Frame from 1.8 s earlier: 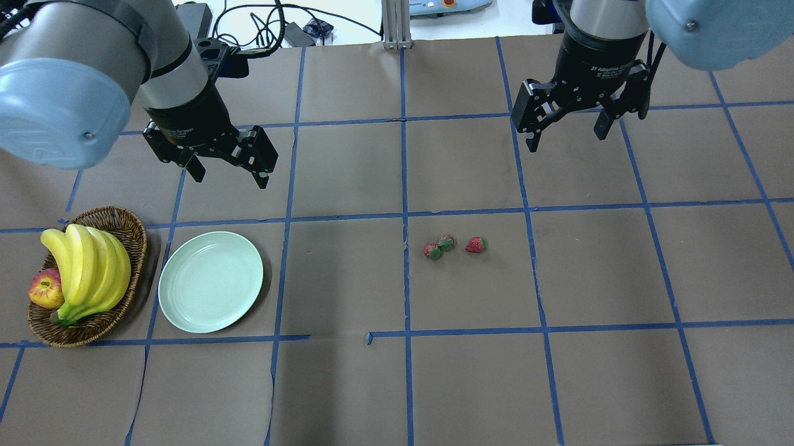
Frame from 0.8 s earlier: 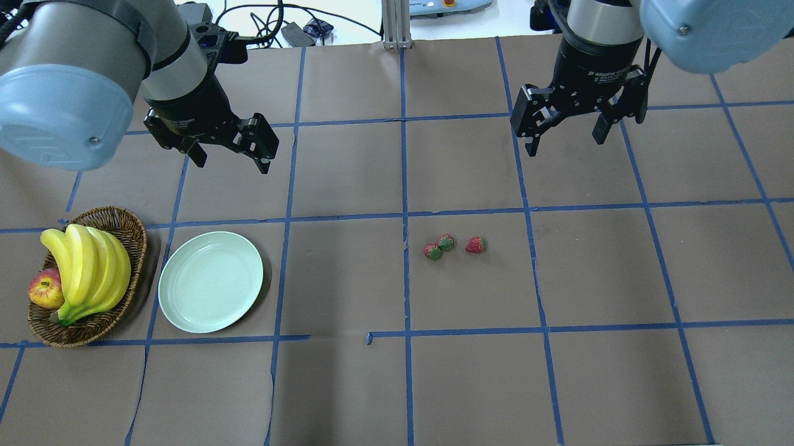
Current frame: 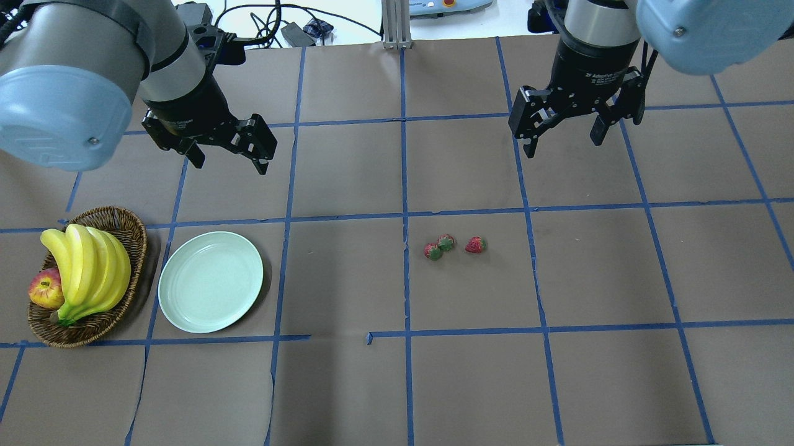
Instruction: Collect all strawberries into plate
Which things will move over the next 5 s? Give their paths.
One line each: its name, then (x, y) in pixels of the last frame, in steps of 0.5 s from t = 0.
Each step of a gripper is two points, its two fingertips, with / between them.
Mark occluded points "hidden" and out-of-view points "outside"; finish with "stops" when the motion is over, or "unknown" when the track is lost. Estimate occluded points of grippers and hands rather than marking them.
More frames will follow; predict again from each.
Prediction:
red strawberry: (475, 245) (475, 245) (475, 245) (475, 245) (475, 245) (475, 245) (475, 245) (475, 245) (474, 247) (480, 238) (489, 207)
robot's left gripper: (205, 164)/(263, 169) (205, 167)/(263, 172) (207, 170)/(264, 175) (207, 173)/(265, 178) (208, 174)/(266, 179) (209, 177)/(266, 181) (211, 179)/(268, 183) stops
robot's right gripper: (530, 153)/(591, 142) (525, 159)/(585, 149) (514, 172)/(571, 161) (492, 199)/(542, 186) (482, 232)/(523, 214) (473, 252)/(508, 233) (468, 251)/(497, 232) (464, 252)/(491, 233) (462, 253)/(485, 236) (468, 249)/(479, 240) (489, 208)/(501, 198)

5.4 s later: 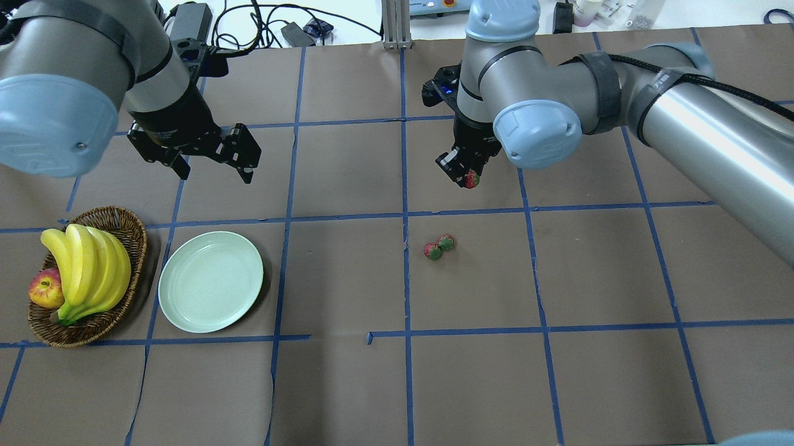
red strawberry: (469, 178) (431, 193) (394, 208) (367, 227) (359, 245) (362, 255) stops
robot's left gripper: (190, 176)/(248, 179) (139, 169)/(199, 167) (125, 174)/(185, 171) (126, 180)/(186, 177) (127, 184)/(187, 181) (127, 184)/(187, 181) (128, 183)/(188, 180) (128, 180)/(188, 178) (129, 183)/(189, 180) stops
robot's right gripper: (461, 183)/(475, 174) (402, 182)/(417, 174) (376, 205)/(391, 197) (361, 231)/(376, 223) (353, 249)/(367, 242) (350, 257)/(366, 249) (339, 255)/(378, 236) (383, 214)/(426, 194) (425, 200)/(470, 186) (430, 218)/(477, 218) (429, 224)/(474, 235)

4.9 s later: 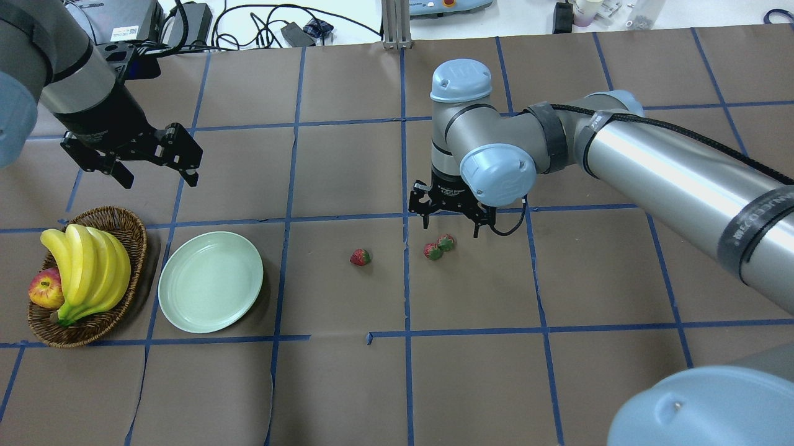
red strawberry: (445, 243) (445, 243) (445, 243) (445, 243) (445, 243) (445, 243) (452, 245) (456, 232) (448, 202) (402, 201) (375, 219)
robot's right gripper: (430, 225)/(475, 233) (428, 218)/(470, 233) (429, 227)/(470, 243) (427, 230)/(464, 247) (433, 233)/(469, 250) (436, 239)/(467, 253) (442, 243)/(461, 252) (448, 235)/(463, 242) (444, 201)/(459, 207) (389, 198)/(406, 202) (368, 222)/(384, 224)

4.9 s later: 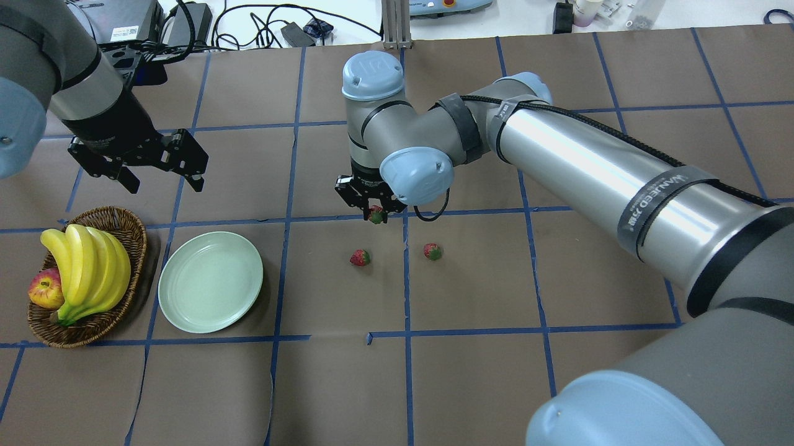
red strawberry: (376, 214) (374, 231) (380, 239) stops
red strawberry: (433, 251) (433, 251) (433, 251) (433, 251) (433, 251) (433, 251) (433, 251) (433, 251) (433, 251) (432, 243) (411, 232)
robot's right gripper: (369, 216)/(385, 218) (367, 234)/(383, 235) (366, 243)/(392, 245) (361, 227)/(407, 230) (388, 240)/(434, 233) (419, 268)/(461, 253) (419, 270)/(459, 254) (420, 268)/(455, 252) (432, 266)/(445, 260) (432, 258)/(444, 252) (422, 235)/(435, 230)

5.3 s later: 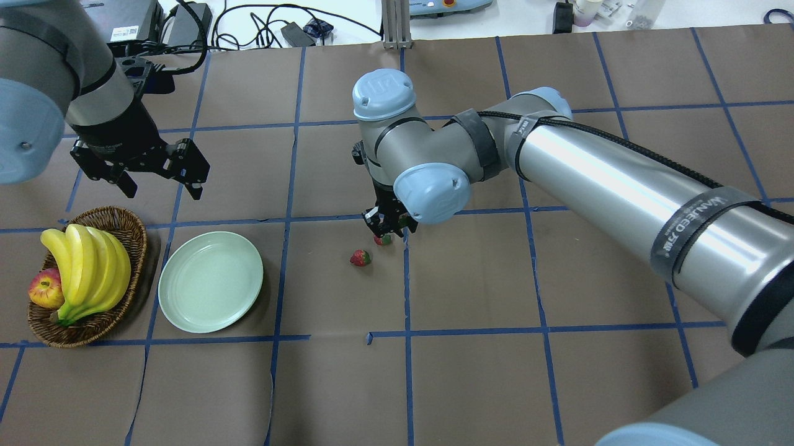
red strawberry: (396, 225) hidden hidden hidden hidden hidden hidden (340, 204) stops
robot's left gripper: (137, 194)/(197, 195) (137, 193)/(197, 194) (130, 191)/(191, 192) (129, 193)/(190, 193) (130, 194)/(190, 195) (130, 194)/(191, 195) (138, 192)/(198, 190) (182, 186)/(241, 184) (237, 171)/(289, 160) (273, 183)/(316, 165) (297, 197)/(336, 177)
robot's right gripper: (402, 236)/(414, 230) (360, 243)/(371, 237) (344, 252)/(355, 247) (333, 262)/(344, 257) (330, 271)/(345, 264) (317, 263)/(354, 246) (351, 221)/(398, 205) (450, 177)/(505, 167) (509, 168)/(566, 158) (517, 173)/(574, 164) (515, 187)/(572, 177)

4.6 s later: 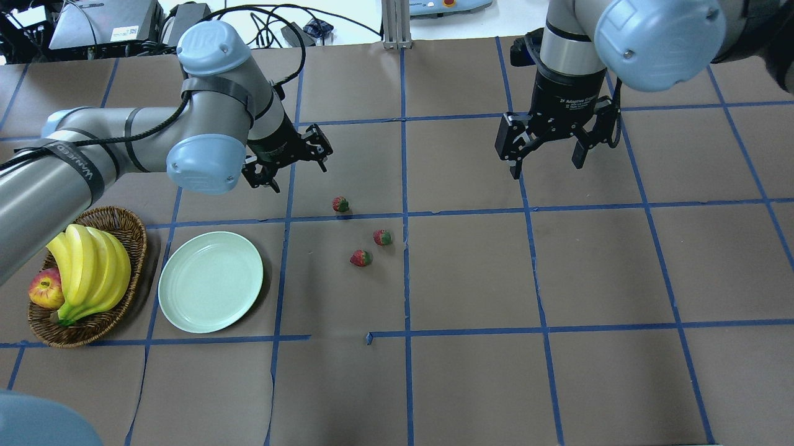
red strawberry: (340, 204) (340, 204) (340, 204) (340, 204) (333, 201) (294, 193) (242, 223) (201, 248) (194, 270) (195, 289) (195, 289)
robot's left gripper: (279, 187)/(321, 168) (301, 198)/(339, 178) (315, 209)/(351, 189) (321, 213)/(352, 197) (330, 204)/(343, 198) (290, 198)/(305, 194) (224, 226)/(241, 227) (193, 253)/(209, 256) (185, 254)/(212, 259) (208, 228)/(250, 231) (255, 226)/(297, 226)
robot's right gripper: (517, 175)/(574, 166) (515, 188)/(571, 179) (516, 194)/(572, 184) stops

